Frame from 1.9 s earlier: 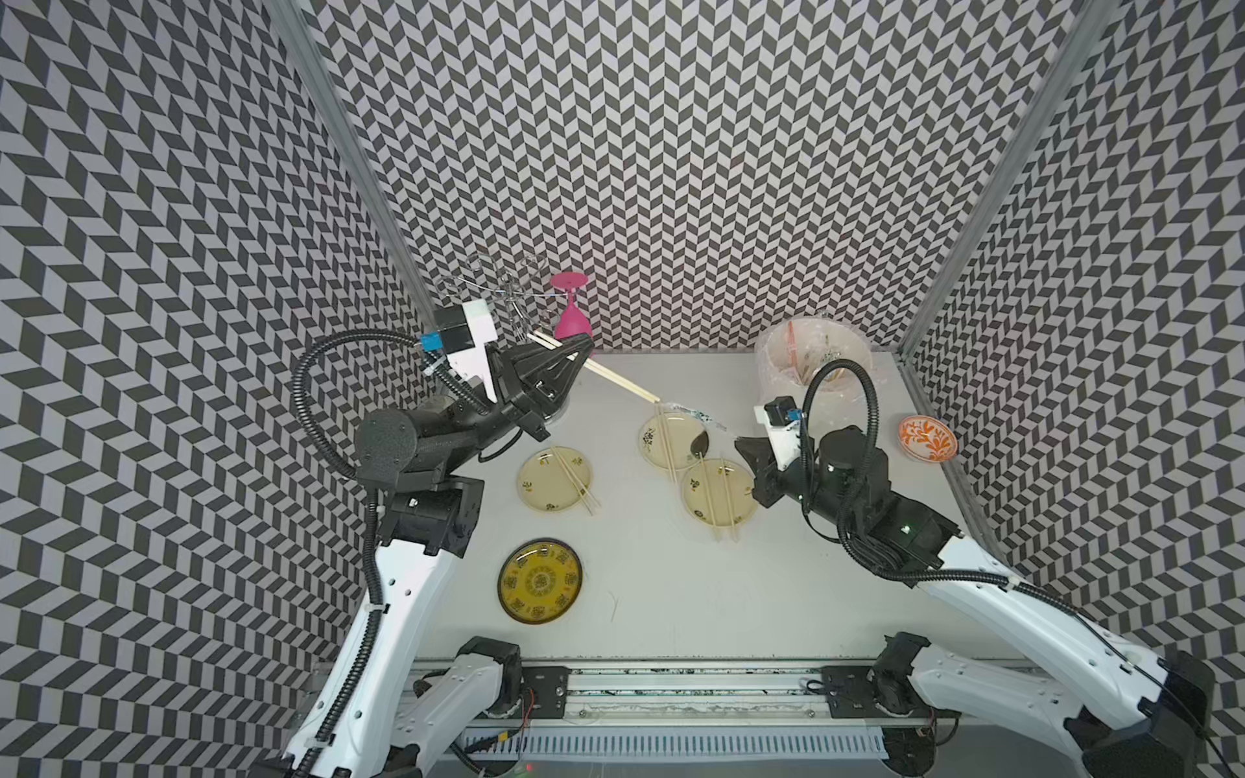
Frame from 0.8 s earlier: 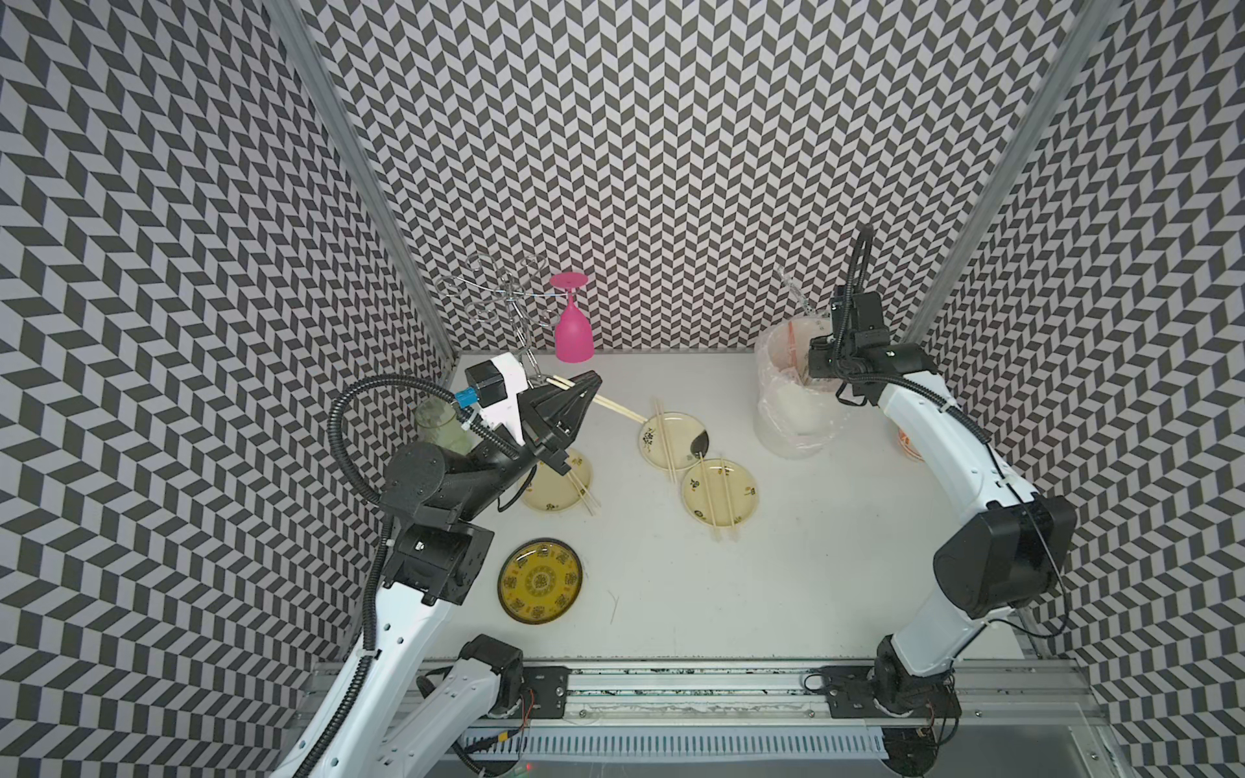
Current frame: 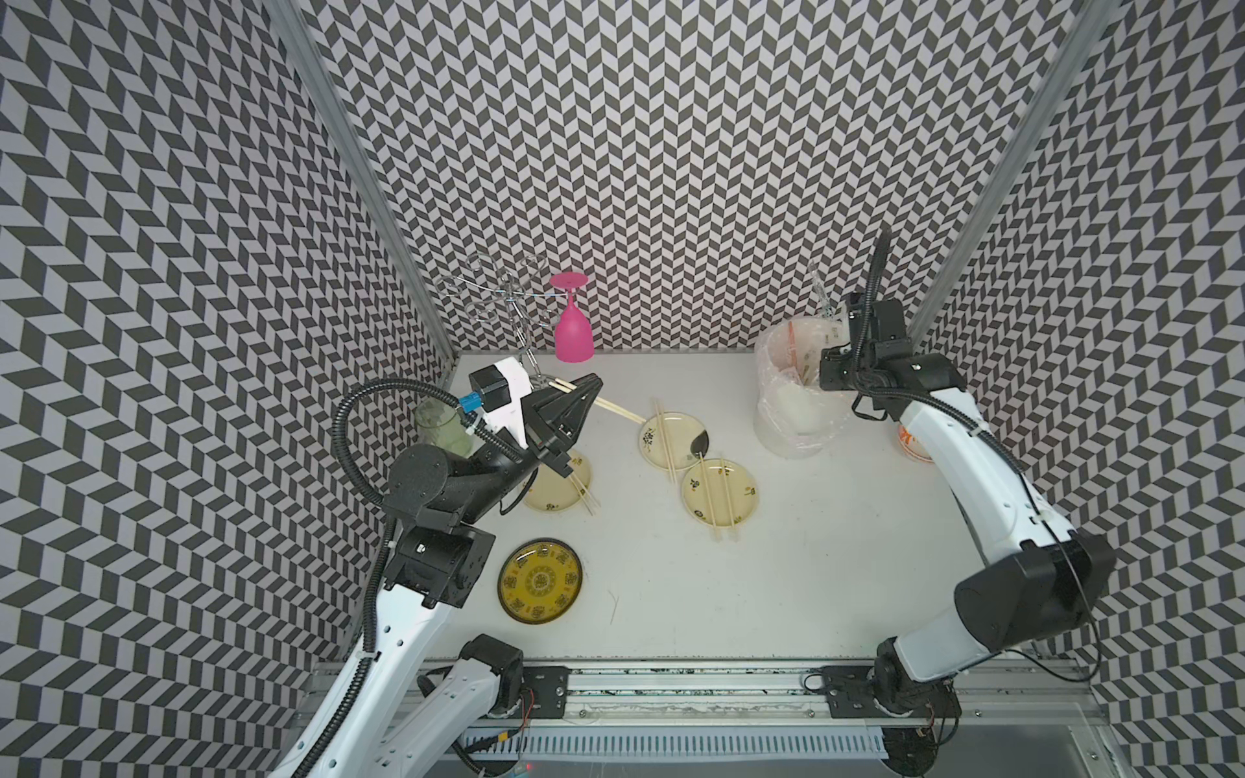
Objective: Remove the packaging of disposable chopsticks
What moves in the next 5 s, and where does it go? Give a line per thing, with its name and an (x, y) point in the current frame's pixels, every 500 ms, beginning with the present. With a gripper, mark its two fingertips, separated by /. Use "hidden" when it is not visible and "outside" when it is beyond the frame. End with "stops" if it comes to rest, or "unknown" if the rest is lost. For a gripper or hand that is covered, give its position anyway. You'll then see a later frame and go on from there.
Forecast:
pair of wooden chopsticks: (597, 401) (601, 410) (603, 412) (605, 412) (607, 412) (607, 412) (607, 412) (613, 412) (630, 429) (640, 453) (639, 458)
clear printed chopstick wrapper: (827, 307) (833, 333) (821, 347) stops
robot's left gripper: (598, 377)/(600, 379) (603, 387)/(605, 389) (602, 388)/(604, 391) (606, 388)/(608, 391) (608, 388)/(610, 390) (608, 388)/(610, 390) (608, 388)/(610, 390) (610, 386)/(612, 387) (637, 401)/(638, 402) (648, 433)/(648, 436) (647, 437)/(647, 440)
robot's right gripper: (838, 363)/(839, 363) (844, 382)/(844, 382) (826, 368)/(853, 368) (825, 338)/(833, 339) (828, 348)/(835, 349) (812, 364)/(818, 365) (818, 338)/(834, 340) (816, 320)/(832, 322) (697, 429)/(704, 407) (667, 478)/(670, 454) (642, 482)/(645, 461)

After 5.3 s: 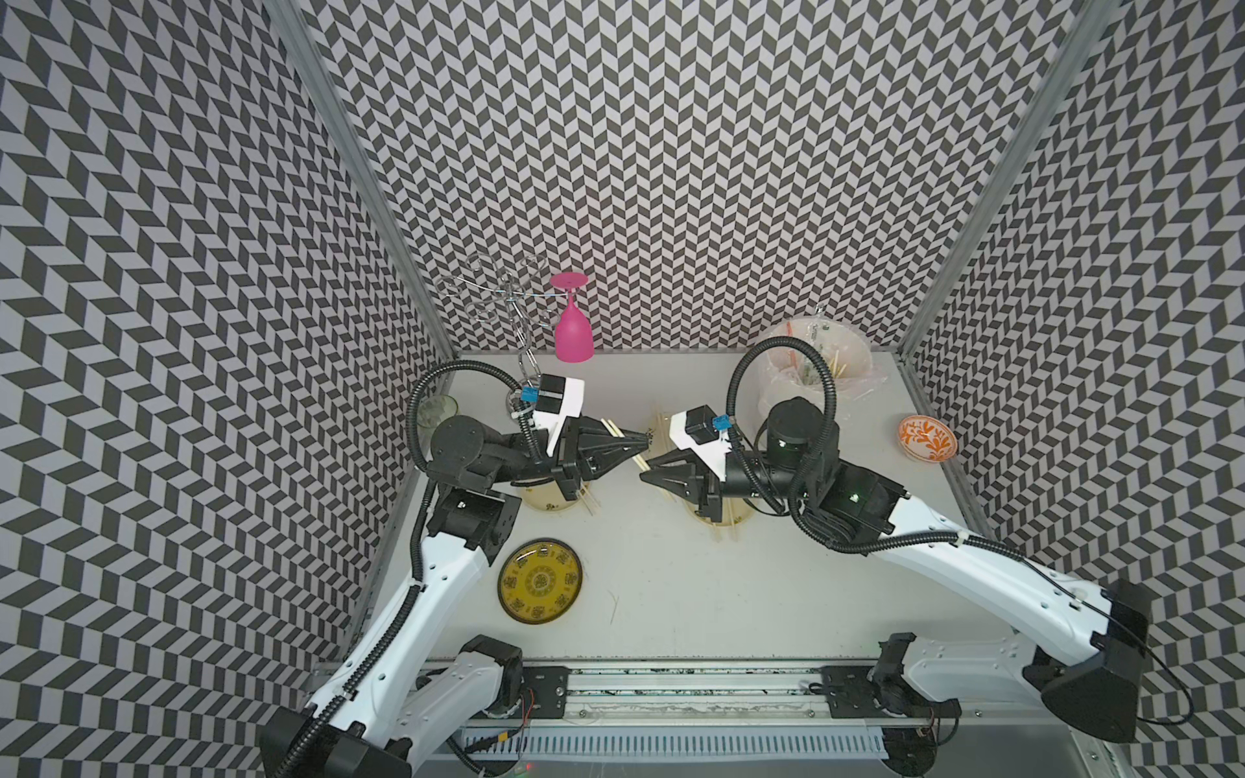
pair of wooden chopsticks: (638, 459) (636, 456) (619, 475) (547, 555) (543, 581) stops
robot's left gripper: (646, 439)/(646, 441) (638, 428)/(639, 438) (555, 366)/(581, 386) (454, 420)/(492, 422) stops
robot's right gripper: (640, 477)/(641, 472) (639, 472)/(639, 471) (622, 477)/(623, 476) (536, 558)/(537, 558) (540, 592)/(541, 592) (541, 593)/(542, 593) (542, 590)/(544, 588) (543, 589)/(548, 586) stops

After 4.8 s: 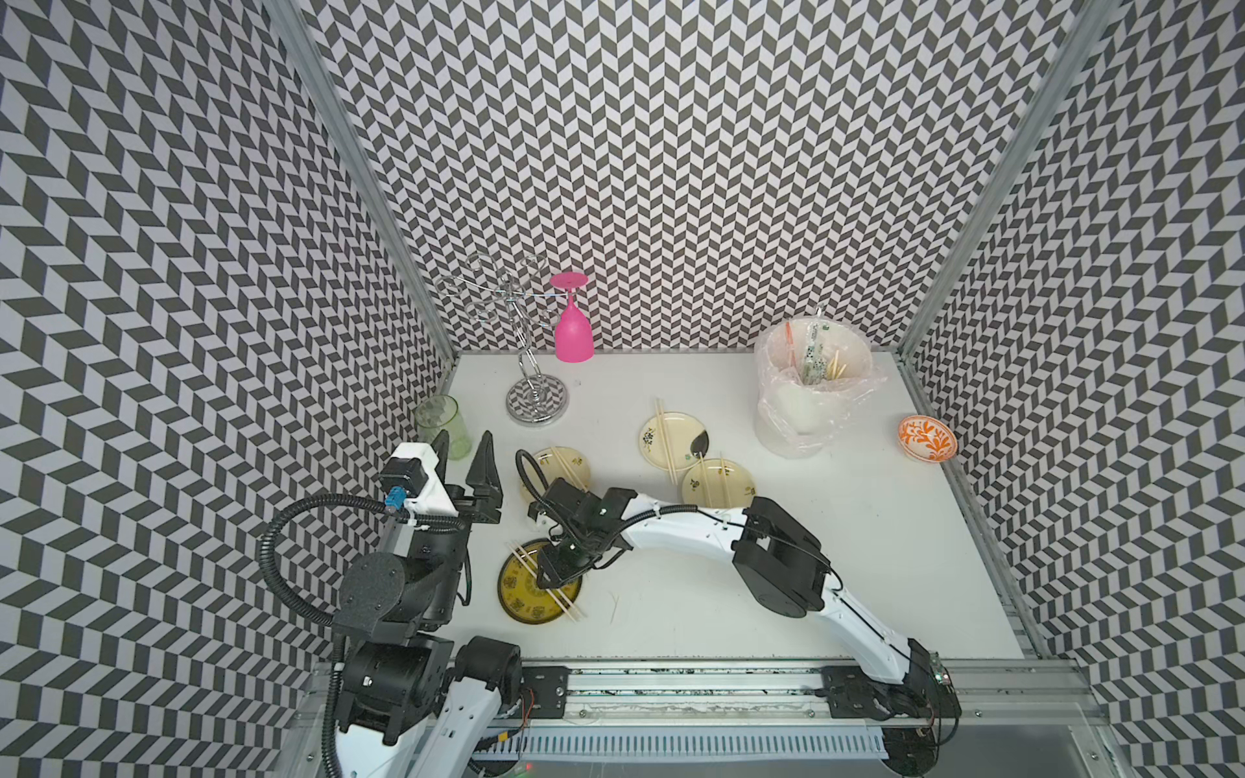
robot's left gripper: (451, 429)/(491, 430) (451, 428)/(491, 429) (461, 419)/(500, 421) (496, 399)/(528, 398) (513, 425)/(545, 424) (511, 445)/(543, 445) (514, 454)/(545, 458) (522, 454)/(554, 461) (522, 455)/(555, 460) (502, 444)/(549, 446) (504, 444)/(552, 445)
robot's right gripper: (538, 586)/(551, 578) (538, 582)/(552, 574) (536, 569)/(550, 560) (598, 500)/(612, 491) (777, 411)/(804, 408) (864, 432)/(896, 440) (851, 463)/(881, 467) (833, 476)/(862, 477) (831, 448)/(882, 456) stops

